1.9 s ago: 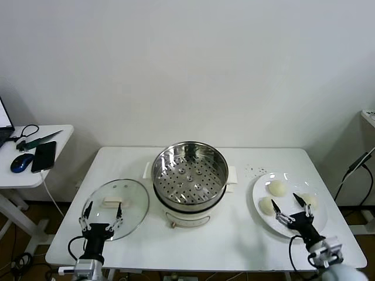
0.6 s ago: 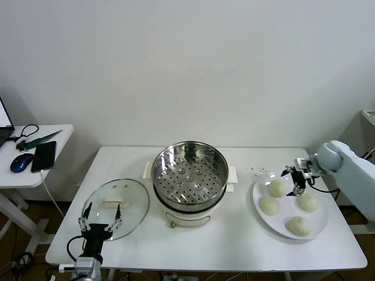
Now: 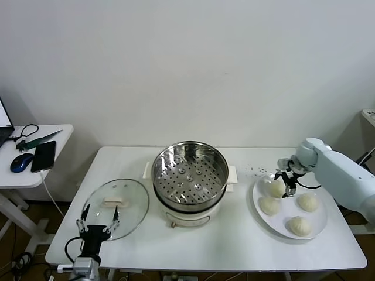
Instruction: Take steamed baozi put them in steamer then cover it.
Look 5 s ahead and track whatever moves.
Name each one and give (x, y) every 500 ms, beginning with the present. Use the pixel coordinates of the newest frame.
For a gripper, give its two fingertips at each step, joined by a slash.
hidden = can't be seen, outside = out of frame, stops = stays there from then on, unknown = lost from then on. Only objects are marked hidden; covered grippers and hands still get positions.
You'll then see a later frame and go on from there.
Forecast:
white baozi: (278, 188) (277, 186) (270, 169) (247, 149) (219, 153) (190, 158) (190, 161) stops
robot's left gripper: (89, 204)/(116, 206) (89, 205)/(116, 207) (89, 207)/(115, 209) (90, 209)/(117, 211) (91, 212)/(118, 213) (89, 212)/(116, 214) stops
robot's right gripper: (276, 180)/(283, 198) (276, 180)/(282, 195) (264, 155)/(273, 170) (223, 128)/(239, 139) (188, 142)/(207, 146) (182, 160)/(200, 161) (181, 163)/(202, 164) (189, 150)/(211, 155) (234, 142)/(246, 162) (268, 176)/(274, 197) (272, 193)/(277, 214)

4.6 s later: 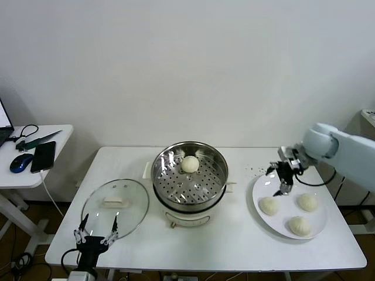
white baozi: (269, 205) (269, 205) (269, 205) (270, 205) (265, 180) (228, 152) (193, 153) (175, 174) (173, 183) stops
robot's left gripper: (88, 214)/(116, 216) (89, 215)/(116, 217) (89, 216)/(116, 218) (90, 217)/(117, 219) (94, 216)/(120, 218) (99, 215)/(126, 218) (97, 213)/(124, 215) (95, 212)/(122, 214) (96, 212)/(122, 214) (94, 213)/(121, 215) (93, 214)/(120, 217)
robot's right gripper: (271, 182)/(277, 203) (271, 194)/(275, 215) (269, 199)/(273, 218) (270, 198)/(273, 214) (262, 167)/(264, 183) (225, 136)/(227, 153) (187, 150)/(189, 167) (175, 172)/(179, 189) (174, 173)/(178, 193) (191, 159)/(198, 180) (240, 162)/(248, 184)

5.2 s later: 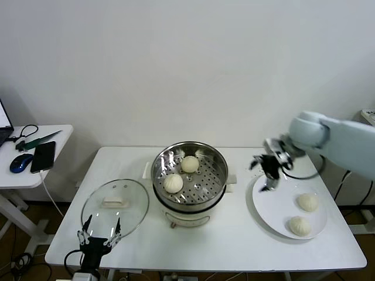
white baozi: (299, 226) (299, 226) (299, 226) (299, 226) (298, 224) (284, 196) (246, 162) (210, 165) (198, 186) (197, 193) (197, 196)
robot's left gripper: (92, 215)/(119, 218) (92, 218)/(119, 220) (92, 220)/(119, 222) (92, 220)/(119, 222) (93, 218)/(120, 221) (93, 219)/(120, 221) (92, 221)/(119, 223) (88, 226)/(115, 228) stops
robot's right gripper: (259, 177)/(268, 199) (290, 206)/(300, 229) (301, 215)/(311, 238) (298, 215)/(307, 237) (297, 215)/(305, 234) (277, 184)/(289, 201) (232, 147)/(250, 156) (192, 164)/(213, 166) (188, 191)/(209, 190) (186, 198)/(210, 196) (188, 175)/(212, 176)

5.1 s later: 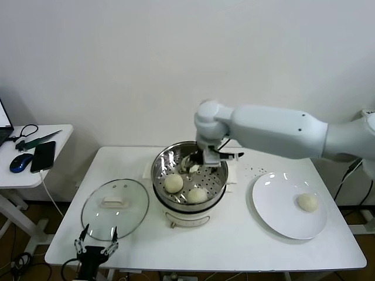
white baozi: (308, 202) (308, 202) (308, 202) (308, 202) (307, 202) (307, 202) (288, 182) (265, 158) (232, 142) (208, 156) (207, 172)
robot's left gripper: (89, 224)/(116, 226) (91, 218)/(118, 221) (92, 219)/(119, 222) (92, 221)/(119, 224) (92, 220)/(119, 224) (93, 220)/(120, 223) (94, 220)/(121, 223) (99, 218)/(126, 221) (106, 217)/(132, 221) stops
robot's right gripper: (190, 168)/(213, 170) (224, 137)/(237, 156) (274, 164)/(282, 185) (303, 188)/(310, 209) (309, 191)/(317, 212) (305, 193)/(313, 213) (305, 192)/(311, 207) (272, 154)/(275, 169) (229, 139)/(232, 154) (210, 151)/(213, 167) (209, 166)/(213, 181)

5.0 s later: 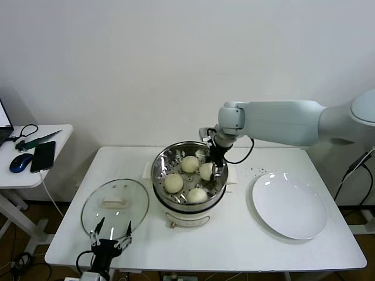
robot's left gripper: (105, 218)/(130, 221) (105, 217)/(131, 220) (103, 216)/(129, 220) (98, 211)/(124, 214) (87, 200)/(115, 205) (95, 187)/(111, 202) (112, 193)/(116, 209) (111, 189)/(113, 204) (111, 183)/(114, 198) (112, 184)/(114, 193) (114, 188)/(114, 189)
robot's right gripper: (209, 166)/(213, 181) (208, 166)/(213, 185) (209, 154)/(214, 174) (207, 131)/(205, 153) (225, 124)/(213, 142) (252, 140)/(235, 152) (274, 162)/(255, 170) (283, 173)/(264, 180) (284, 180)/(264, 187) (279, 182)/(260, 190) (278, 182)/(259, 190)

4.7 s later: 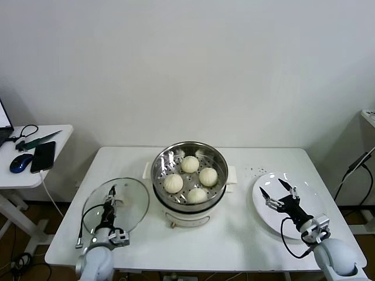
glass lid with white handle: (115, 208) (109, 205) (97, 198) (98, 185) (128, 174) (167, 169) (187, 169) (190, 171) stops
robot's left gripper: (113, 186)/(115, 192) (112, 186)/(113, 188) (97, 179)/(97, 180) (86, 161)/(86, 162) (129, 145)/(130, 147) (170, 143)/(170, 144) (187, 144)/(187, 146) (191, 148)/(191, 150) (190, 149)/(190, 151) (190, 150)/(190, 152) (187, 147)/(188, 157)
robot's right gripper: (278, 182)/(259, 190) (278, 181)/(259, 189) (281, 181)/(262, 189) (280, 180)/(262, 188) (280, 180)/(261, 188) (284, 182)/(265, 190) (287, 182)/(268, 190) stops

